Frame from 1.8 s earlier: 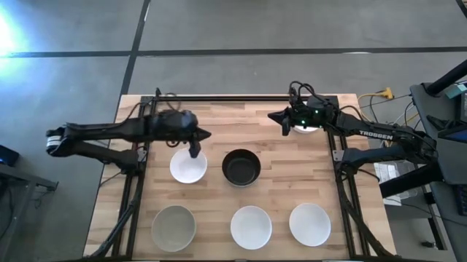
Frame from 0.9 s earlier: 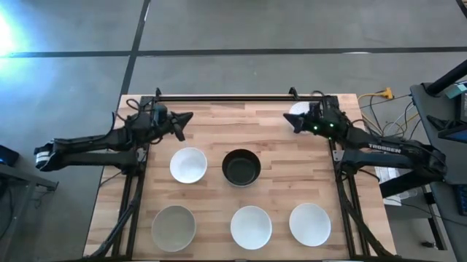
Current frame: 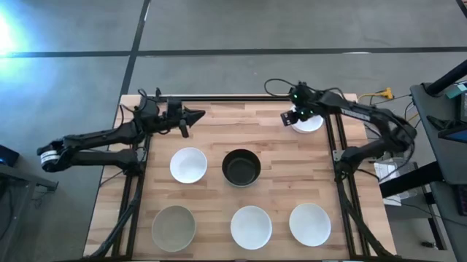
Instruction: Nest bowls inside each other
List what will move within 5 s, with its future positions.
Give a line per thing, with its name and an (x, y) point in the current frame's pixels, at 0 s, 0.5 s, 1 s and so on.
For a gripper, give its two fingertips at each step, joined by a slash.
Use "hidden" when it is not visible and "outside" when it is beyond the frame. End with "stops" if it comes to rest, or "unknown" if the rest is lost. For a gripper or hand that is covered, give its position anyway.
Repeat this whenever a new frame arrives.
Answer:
white bowl: (306, 117) (306, 117) (306, 118) (286, 111) (250, 132) (242, 157) (241, 166) (239, 162) (238, 160) (239, 163) (240, 167)
robot's left gripper: (205, 112)/(205, 112) (202, 110)/(202, 110) (202, 110)/(202, 110) (202, 110)/(202, 110) (195, 100)/(195, 100) (186, 98)/(186, 98) stops
robot's right gripper: (288, 119)/(294, 117) (288, 124)/(294, 121) (290, 128)/(290, 128) (276, 120)/(276, 120) (250, 147)/(250, 147) (245, 176)/(245, 176) (247, 189)/(247, 189) (243, 180)/(243, 180) (242, 177)/(242, 177) (243, 179)/(243, 179) (241, 184)/(241, 182)

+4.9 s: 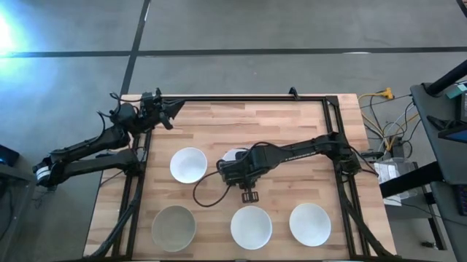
robot's right gripper: (242, 184)/(242, 183) (238, 185)/(238, 179) (237, 182)/(237, 181) (233, 180)/(233, 180) (231, 174)/(231, 174) (232, 173)/(232, 172) (228, 156)/(228, 153) (230, 152)/(229, 147) stops

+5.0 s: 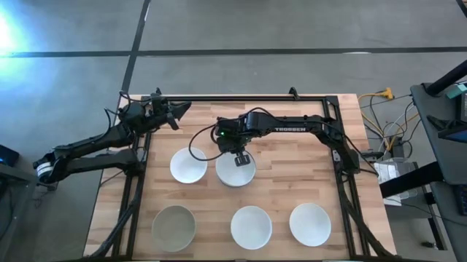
white bowl: (236, 168) (234, 168) (233, 169) (232, 169) (236, 169) (240, 170) (245, 172) stops
black bowl: (236, 168) (235, 169) (233, 169) (232, 170) (236, 169) (240, 171) (245, 174) stops
robot's left gripper: (191, 103)/(191, 103) (192, 103)/(192, 103) (192, 103)/(192, 103) (191, 103)/(191, 103) (192, 103)/(192, 103) (192, 103)/(192, 103) (191, 103)/(191, 103) (191, 102)/(191, 102) (184, 117)/(184, 117) (179, 142)/(179, 142) (184, 150)/(187, 151)
robot's right gripper: (230, 149)/(229, 149) (227, 150)/(226, 148) (226, 152)/(225, 149) (226, 148)/(226, 148) (233, 149)/(233, 149) (235, 152)/(235, 152) (240, 154)/(240, 154) (237, 154)/(237, 150) (242, 142)/(242, 136) (259, 129)/(261, 125) (269, 131)/(270, 129)

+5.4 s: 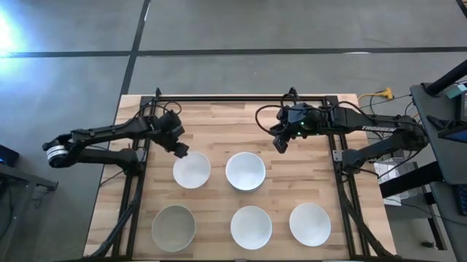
white bowl: (192, 170) (194, 172) (197, 173) (207, 159) (228, 157) (241, 169) (246, 171) (245, 168) stops
robot's left gripper: (184, 152)/(188, 155) (183, 161)/(187, 164) (189, 170)/(190, 171) (203, 152)/(203, 152) (228, 145)/(228, 145) (238, 160)/(238, 160) (243, 154)/(243, 154) (239, 154)/(239, 154) (239, 151)/(240, 154) (242, 142)/(246, 151) (216, 122)/(221, 131)
robot's right gripper: (268, 131)/(270, 129) (269, 130)/(270, 128) (269, 131)/(270, 128) (269, 131)/(270, 128) (277, 127)/(279, 125) (302, 117)/(304, 115) (304, 119)/(306, 117) (298, 124)/(300, 122) (298, 124)/(299, 122) (287, 128)/(289, 126) (248, 137)/(249, 135)

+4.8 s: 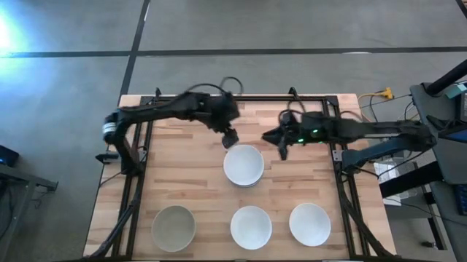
white bowl: (310, 224) (310, 224) (310, 224) (310, 224) (310, 224) (310, 224) (309, 226) (308, 228) (304, 225) (292, 207) (271, 169)
robot's left gripper: (231, 127)/(236, 136) (202, 126)/(207, 132) (192, 127)/(197, 132) (194, 128)/(199, 134) (205, 130)/(209, 136) (208, 133)/(212, 139) (208, 133)/(212, 139) (209, 133)/(212, 139) (210, 133)/(213, 139) (208, 132)/(211, 138) (207, 130)/(210, 136)
robot's right gripper: (262, 137)/(263, 134) (235, 140)/(236, 138) (228, 142)/(230, 140) (265, 154)/(266, 152) (310, 185)/(314, 179) (321, 201)/(325, 193) (314, 209)/(317, 202) (310, 215)/(313, 209) (304, 212)/(304, 212) (296, 200)/(296, 200) (272, 151)/(272, 151)

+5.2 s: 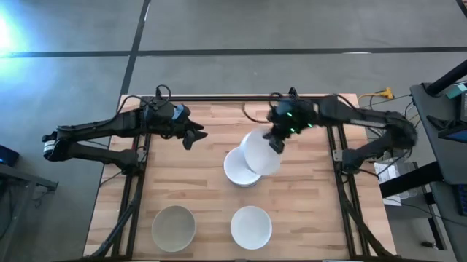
white bowl: (260, 151) (248, 149) (247, 157) (245, 165) stops
robot's left gripper: (204, 127)/(208, 133) (190, 121)/(195, 127) (193, 123)/(198, 128) (191, 121)/(196, 127) (190, 122)/(195, 128) (190, 122)/(195, 128) (190, 122)/(195, 128) (190, 122)/(195, 128) (190, 123)/(195, 129) (189, 123)/(194, 129) (185, 145)/(188, 150)
robot's right gripper: (264, 137)/(264, 137) (251, 135)/(251, 135) (250, 146)/(250, 146) (248, 151)/(248, 151) (245, 151)/(246, 147) (242, 148)/(244, 143) (241, 143)/(241, 142) (240, 142)/(240, 142) (231, 152)/(231, 152) (230, 154)/(230, 154) (246, 140)/(246, 140)

